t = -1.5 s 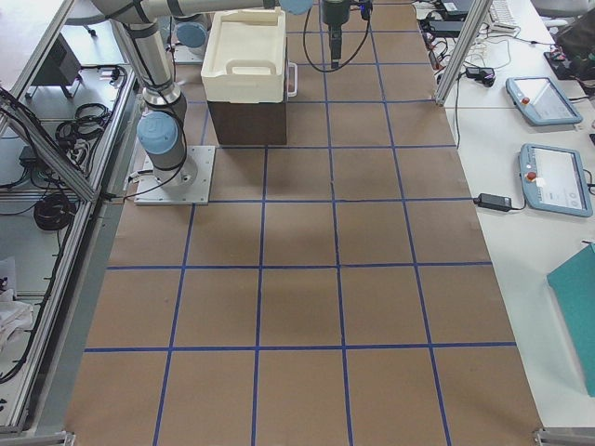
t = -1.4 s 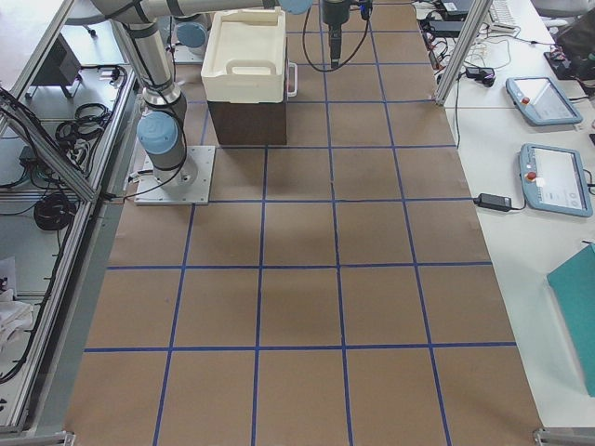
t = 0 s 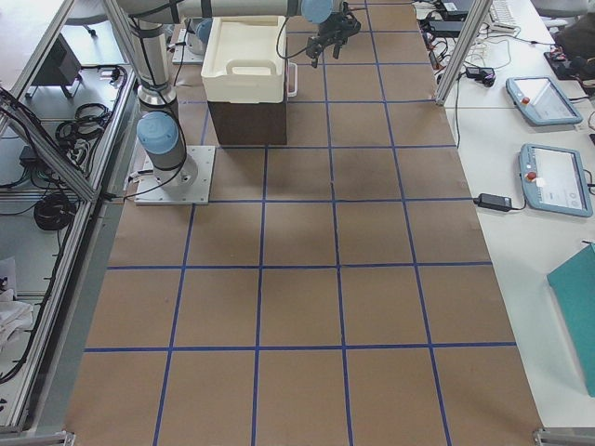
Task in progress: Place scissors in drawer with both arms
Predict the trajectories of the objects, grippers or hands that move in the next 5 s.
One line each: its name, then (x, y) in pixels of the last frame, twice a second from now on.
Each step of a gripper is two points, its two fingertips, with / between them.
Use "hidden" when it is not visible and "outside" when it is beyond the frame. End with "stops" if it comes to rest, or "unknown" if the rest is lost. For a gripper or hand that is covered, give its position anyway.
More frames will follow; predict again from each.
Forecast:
robot's left gripper: outside outside outside/(350, 9) (345, 6)/(349, 15) (345, 6)/(348, 16) (345, 7)/(347, 16) (346, 8)/(347, 16) (347, 9)/(348, 16) (348, 10)/(348, 14) (348, 7)/(349, 10) outside
robot's right gripper: (335, 59)/(315, 67) (329, 67)/(307, 70) (325, 74)/(303, 74) (320, 79)/(299, 76) (315, 81)/(294, 77) (313, 84)/(293, 79) (311, 85)/(291, 80) (311, 86)/(291, 81) (310, 88)/(291, 83) (310, 89)/(291, 84) (317, 87)/(297, 84)

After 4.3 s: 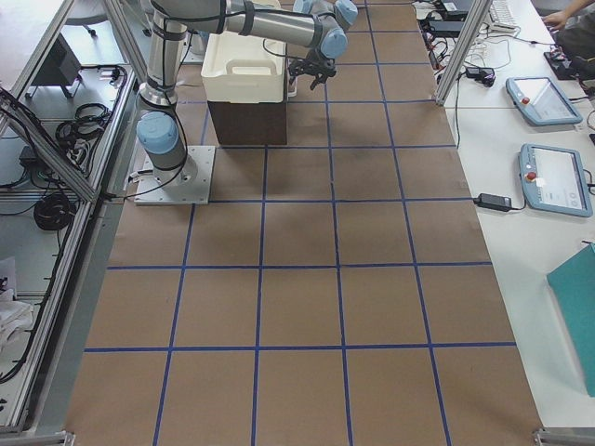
wooden drawer with white handle: (266, 84) (269, 84) (274, 84) (279, 84) (285, 84) (289, 84) (293, 85) (298, 85) (302, 85) stops
robot's left gripper: (348, 10)/(348, 13) outside outside outside outside outside outside outside outside outside outside
robot's right gripper: (310, 89)/(290, 84) (315, 88)/(295, 84) (321, 85)/(301, 83) (326, 85)/(306, 84) (333, 85)/(312, 85) (337, 86)/(317, 86) (342, 87)/(322, 88) (347, 88)/(327, 89) (350, 87)/(330, 89) stops

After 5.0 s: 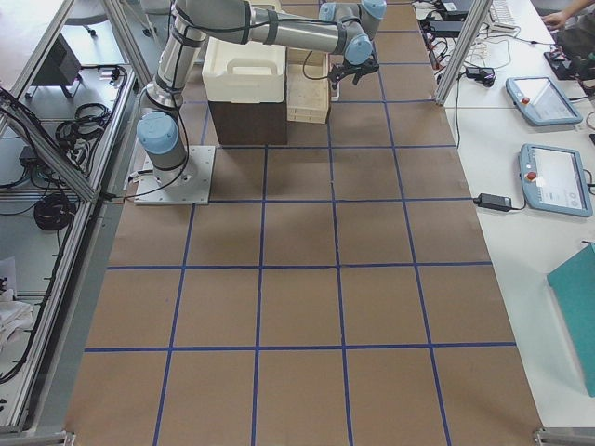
robot's left gripper: outside (322, 7)/(315, 7) (321, 15)/(314, 16) (322, 28)/(314, 28) (322, 47)/(314, 48) (317, 65)/(309, 65) (313, 73)/(305, 73) (309, 78)/(301, 78) (307, 80)/(299, 79) (314, 77)/(291, 76) (326, 57)/(303, 59)
robot's right gripper: (353, 85)/(334, 89) (355, 85)/(336, 89) (356, 79)/(336, 84) (361, 72)/(342, 80) (366, 69)/(353, 82) (363, 59)/(358, 75) (355, 56)/(356, 73) (353, 50)/(355, 68) (349, 49)/(351, 67) stops

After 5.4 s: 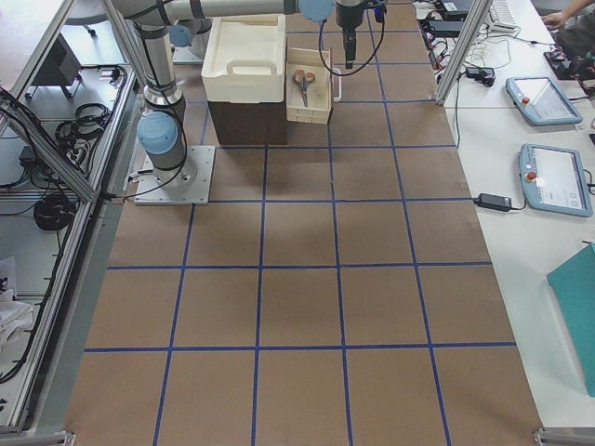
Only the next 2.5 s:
robot's left gripper: (343, 16)/(324, 25) outside outside stops
robot's right gripper: (347, 51)/(349, 68) (347, 51)/(348, 69) (343, 52)/(344, 70) (340, 52)/(341, 70) (337, 52)/(338, 70) (333, 51)/(334, 68)

